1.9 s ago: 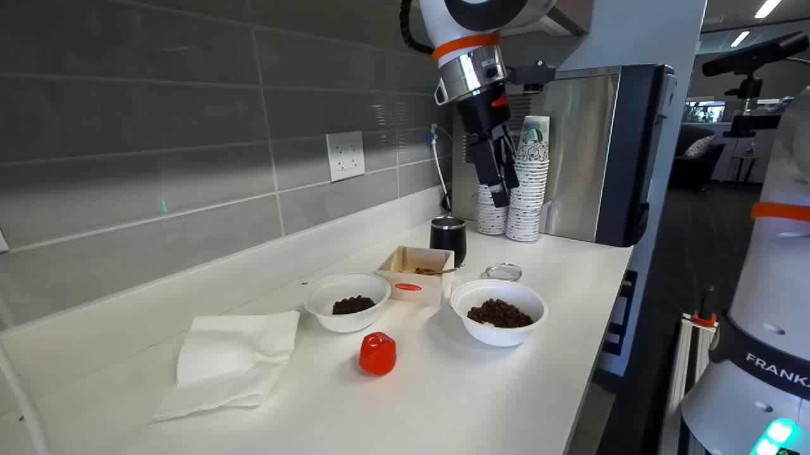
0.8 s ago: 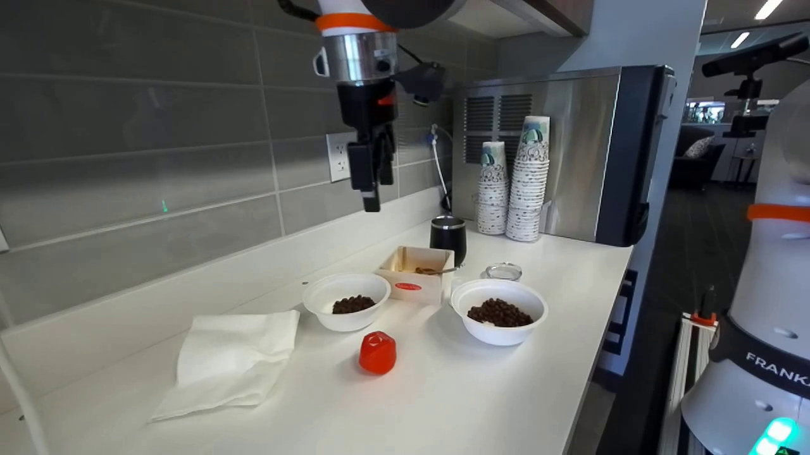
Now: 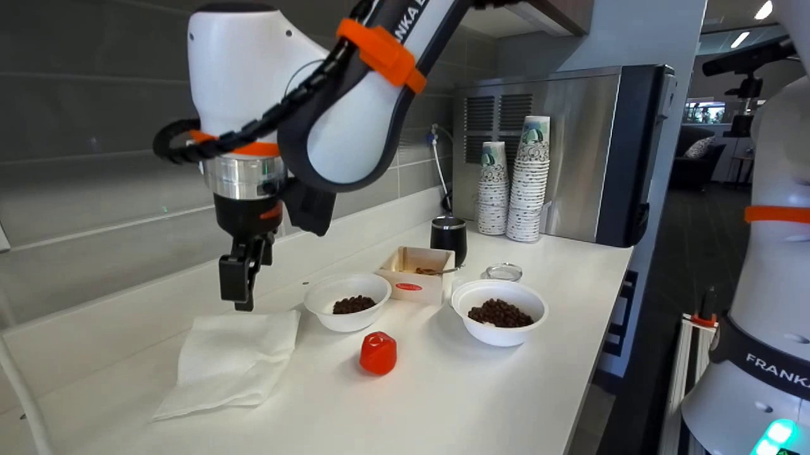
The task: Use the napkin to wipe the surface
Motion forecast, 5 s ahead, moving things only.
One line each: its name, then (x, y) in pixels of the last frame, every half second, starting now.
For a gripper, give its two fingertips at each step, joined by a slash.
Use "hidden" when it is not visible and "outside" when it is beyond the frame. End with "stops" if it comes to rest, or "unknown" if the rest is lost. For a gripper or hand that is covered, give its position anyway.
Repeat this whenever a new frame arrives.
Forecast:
white paper napkin: (233, 364) (233, 364) (227, 352) (227, 348) (246, 377) (279, 413) (370, 414) (462, 414) (519, 407) (467, 388) (396, 400)
small red container: (377, 353) (377, 353) (377, 353) (377, 353) (377, 353) (377, 353) (377, 353) (377, 353) (377, 353) (369, 352) (344, 354)
white bowl of coffee beans: (499, 311) (499, 311) (499, 311) (499, 311) (499, 311) (499, 311) (499, 311) (499, 311) (494, 309) (482, 304) (480, 302)
gripper: (263, 264)/(246, 306) (248, 319)/(230, 365) (235, 339)/(225, 364) (224, 332)/(223, 334) (249, 360)/(248, 361) (268, 422)/(268, 423) outside (478, 450)/(478, 452) (523, 399)/(522, 401) (466, 376)/(465, 377) (397, 389)/(396, 390)

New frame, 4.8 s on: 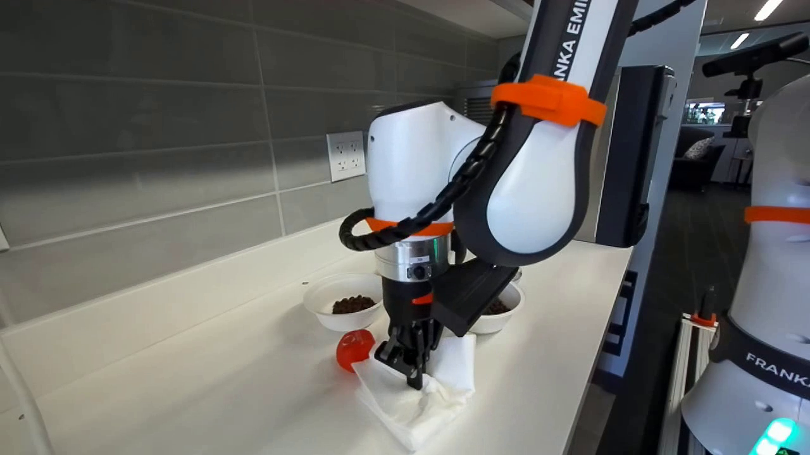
white paper napkin: (418, 391) (363, 413) (410, 413) (483, 371) (489, 343) (421, 348) (381, 383) (431, 366) (429, 360) (395, 363) (413, 372)
small red container: (356, 350) (326, 361) (334, 366) (338, 378) (338, 379) (338, 379) (318, 397) (331, 396) (336, 395) (335, 396) (327, 414)
white bowl of coffee beans: (480, 302) (480, 302) (480, 302) (482, 300) (486, 287) stops
white bowl of coffee beans: (347, 302) (347, 302) (347, 302) (347, 302) (347, 302) (347, 302) (341, 302) (340, 302) (335, 303) (327, 305) (324, 306)
gripper: (419, 382)/(418, 383) (367, 417)/(366, 418) (403, 416)/(402, 417) (481, 367)/(480, 368) (485, 338)/(485, 339) (422, 346)/(421, 346) (375, 383)/(375, 384) (433, 373)/(432, 374) (453, 335)/(452, 336) (403, 342)/(403, 343) (371, 399)/(370, 400)

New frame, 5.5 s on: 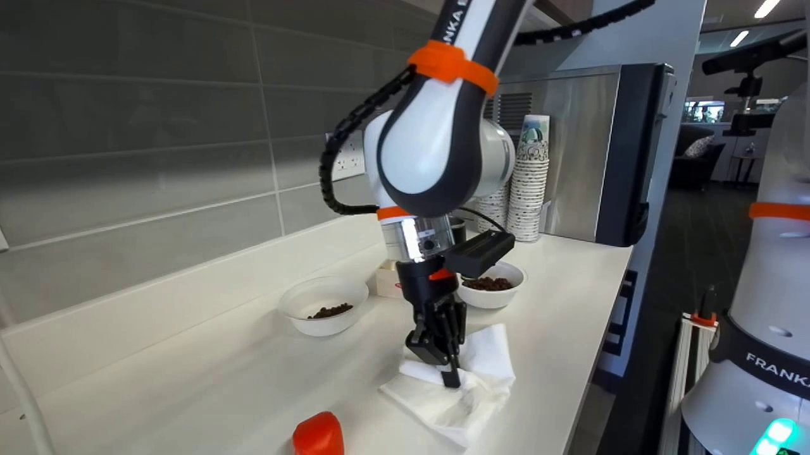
white paper napkin: (454, 383) (459, 358) (417, 383) (433, 413) (492, 395) (510, 363) (532, 379) (554, 398) (553, 388) (530, 351) (450, 328)
gripper: (454, 383)/(453, 384) (470, 351)/(470, 352) (405, 387)/(404, 388) (435, 429)/(434, 430) (509, 393)/(509, 394) (515, 359)/(515, 360) (460, 392)/(460, 393) (520, 429)/(520, 431) (578, 387)/(578, 388) (533, 347)/(533, 348) (446, 313)/(445, 314)

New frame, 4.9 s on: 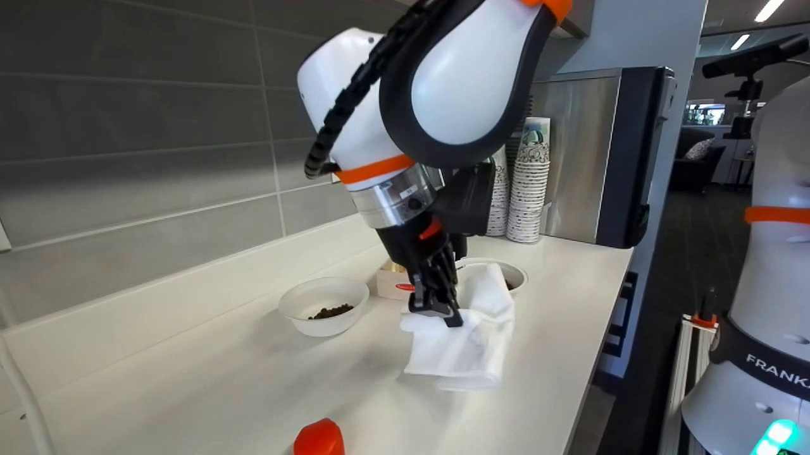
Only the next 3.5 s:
white paper napkin: (463, 331) (363, 310) (262, 330) (238, 339) (202, 361) (181, 372) (237, 380) (281, 385)
gripper: (456, 320)/(456, 321) (360, 293)/(360, 294) (256, 311)/(255, 312) (218, 320)/(217, 322) (177, 348)/(176, 349) (154, 357)/(153, 360) (200, 319)/(188, 350) (230, 304)/(216, 357)

